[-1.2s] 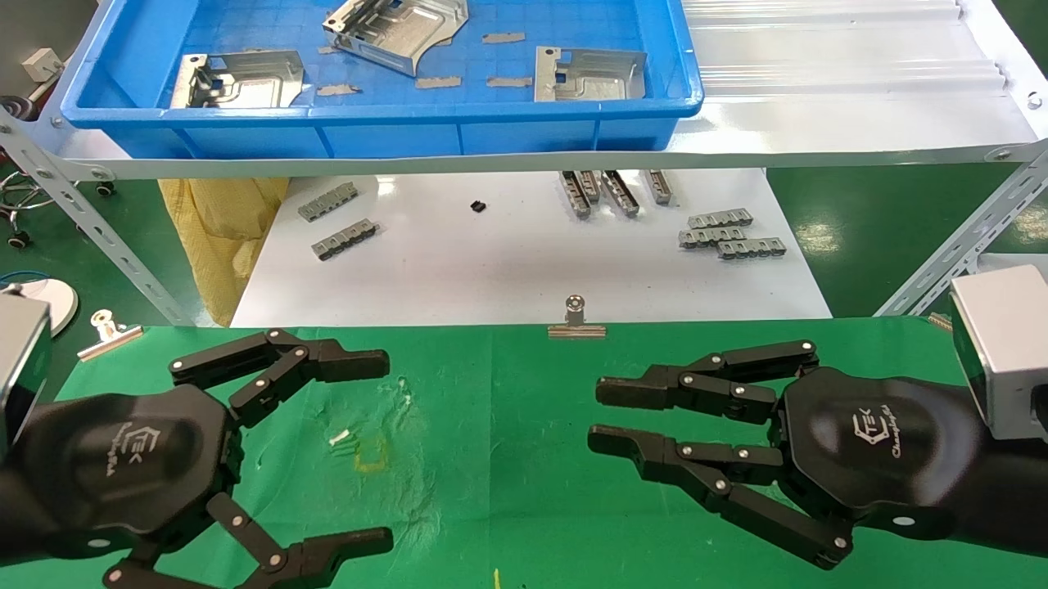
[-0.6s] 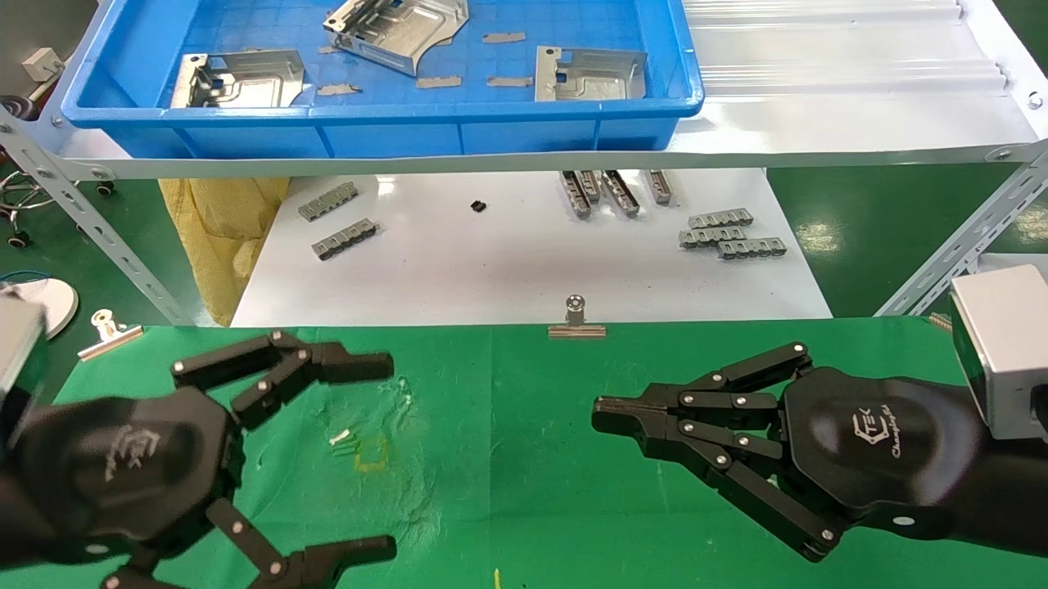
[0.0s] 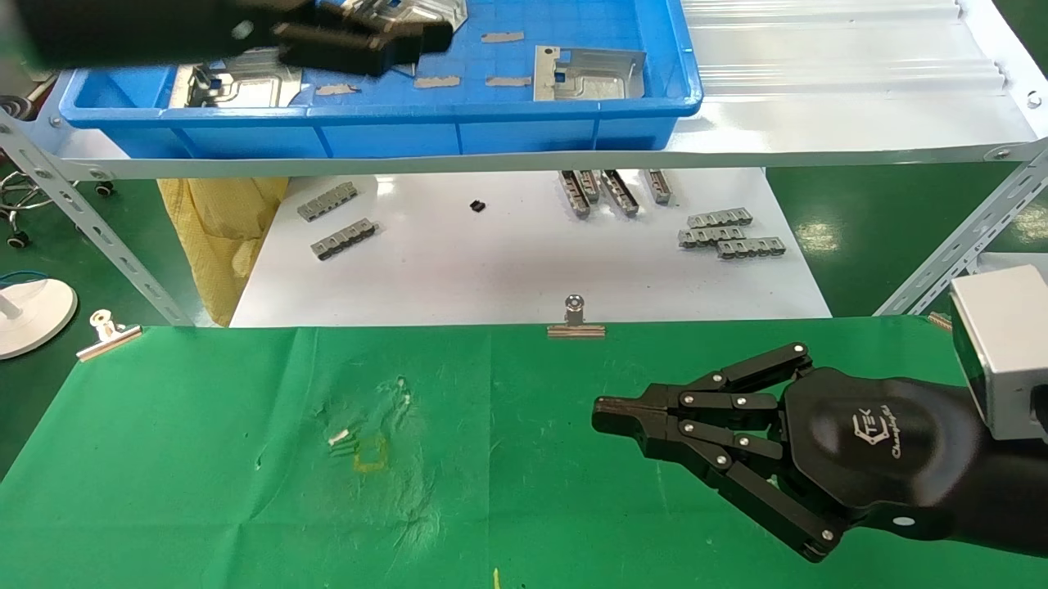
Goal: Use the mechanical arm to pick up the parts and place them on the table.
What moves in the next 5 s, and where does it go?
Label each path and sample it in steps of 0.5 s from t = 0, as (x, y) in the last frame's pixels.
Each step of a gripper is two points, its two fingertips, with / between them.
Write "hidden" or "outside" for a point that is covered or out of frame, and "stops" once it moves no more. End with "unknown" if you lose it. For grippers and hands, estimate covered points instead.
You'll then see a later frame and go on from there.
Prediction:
stamped metal bracket with curved cutout: (398, 28) (398, 28) (398, 28) (398, 28) (406, 15) (442, 44) (437, 165) (375, 369) (364, 450) stops
robot's left gripper: (431, 15)/outside (384, 1)/outside (395, 24)/outside (388, 10)/outside outside outside (422, 87)/(417, 74) (378, 334)/(378, 322) (375, 402)/(376, 391) (380, 380)/(380, 358) (380, 358)/(371, 311)
robot's right gripper: (649, 417)/(650, 411) (649, 417)/(650, 411) (649, 420)/(650, 408) (652, 439)/(655, 392) (663, 468)/(668, 371) (674, 485)/(677, 362) stops

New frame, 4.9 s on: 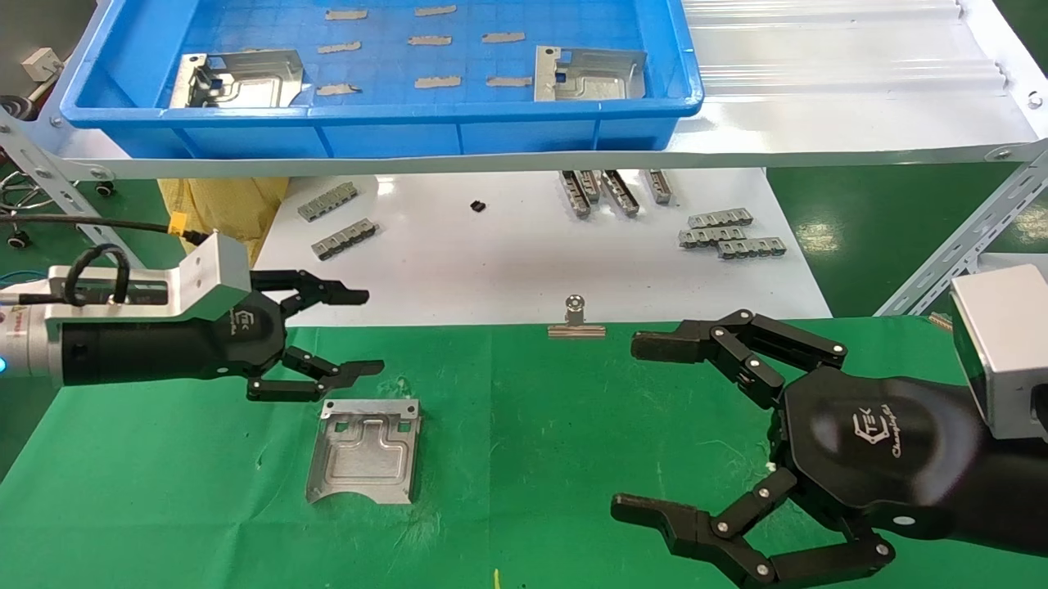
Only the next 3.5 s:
robot's left gripper: (380, 358)/(373, 316) (382, 364)/(369, 300) (387, 367)/(370, 290) (388, 384)/(371, 296) (386, 443)/(375, 331) (385, 537)/(385, 387) (385, 533)/(384, 384) (385, 527)/(384, 381)

